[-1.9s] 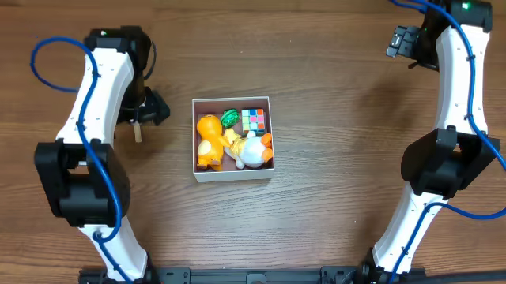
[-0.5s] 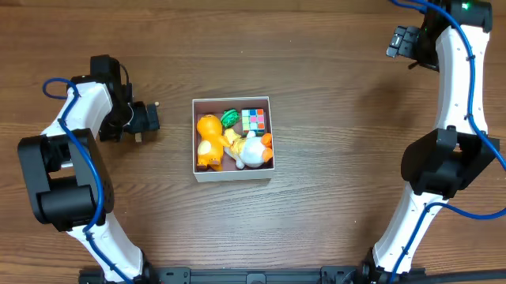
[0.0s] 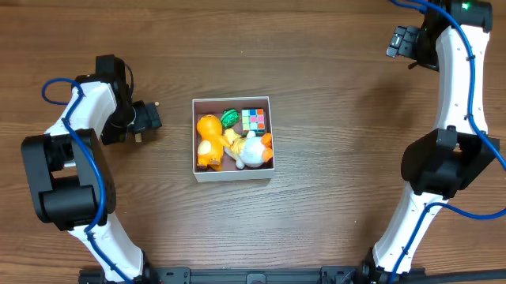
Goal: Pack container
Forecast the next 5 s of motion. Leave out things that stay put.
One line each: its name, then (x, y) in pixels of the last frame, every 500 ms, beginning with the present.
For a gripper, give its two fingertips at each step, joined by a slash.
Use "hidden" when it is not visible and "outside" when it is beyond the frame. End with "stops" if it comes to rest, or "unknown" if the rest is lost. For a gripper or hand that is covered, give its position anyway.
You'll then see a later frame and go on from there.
small wooden rattle drum: (136, 121) (136, 121) (136, 121) (136, 121) (139, 111) (168, 75) (228, 112) (232, 127) (233, 133) stops
robot's left gripper: (121, 140)/(156, 127) (121, 141)/(155, 128) (121, 135)/(154, 124) (129, 134)/(147, 129) (136, 138)/(140, 137) (182, 77)/(185, 77) (225, 121)/(230, 120) (212, 121)/(249, 119) (163, 95)/(210, 92) (70, 138)/(127, 117) (98, 112)/(151, 92)

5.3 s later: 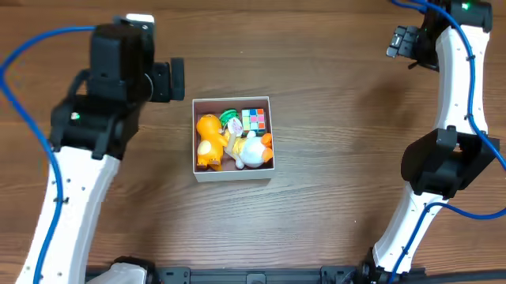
robot's left gripper: (123, 62)/(175, 66) (83, 100)/(137, 107) (108, 151)/(155, 151) (119, 165)/(161, 163) stops
robot's right gripper: (396, 54)/(434, 65) (396, 54)/(434, 65) (396, 54)/(434, 65) (396, 54)/(434, 65) (396, 54)/(434, 65) (396, 54)/(434, 65) (396, 47)/(435, 59) (445, 15)/(497, 33) (403, 103)/(451, 111) (359, 151)/(402, 145) (347, 157)/(387, 151)

